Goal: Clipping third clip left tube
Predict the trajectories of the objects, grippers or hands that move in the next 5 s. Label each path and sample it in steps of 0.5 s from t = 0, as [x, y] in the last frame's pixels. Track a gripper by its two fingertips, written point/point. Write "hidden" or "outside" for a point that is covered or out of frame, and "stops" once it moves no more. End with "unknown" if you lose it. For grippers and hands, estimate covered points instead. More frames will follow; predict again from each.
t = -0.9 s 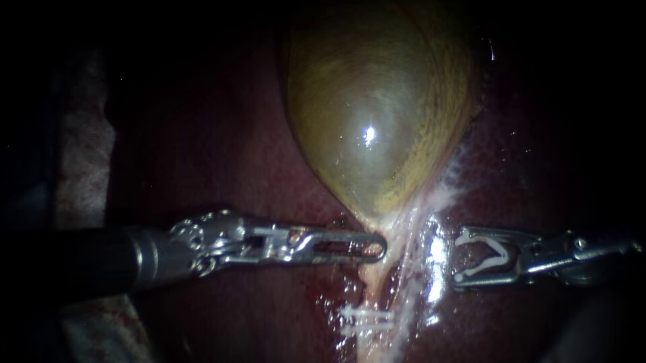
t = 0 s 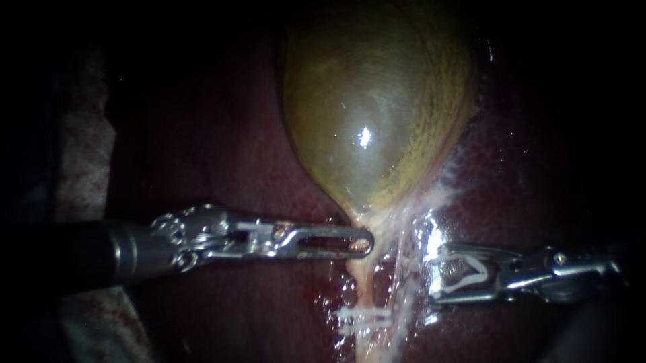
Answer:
white surgical clip: [461, 272] [432, 277] [411, 281] [398, 283] [385, 284] [374, 285] [364, 287] [356, 288] [356, 286] [353, 281] [351, 278]
right gripper: [437, 248]/[430, 300] [407, 256]/[399, 300] [389, 262]/[376, 302] [376, 265]/[363, 302] [363, 266]/[353, 303] [352, 267]/[342, 305] [342, 270]/[332, 307] [335, 273]/[326, 308] [335, 272]/[324, 302] [331, 271]/[324, 291] [327, 271]/[322, 285]

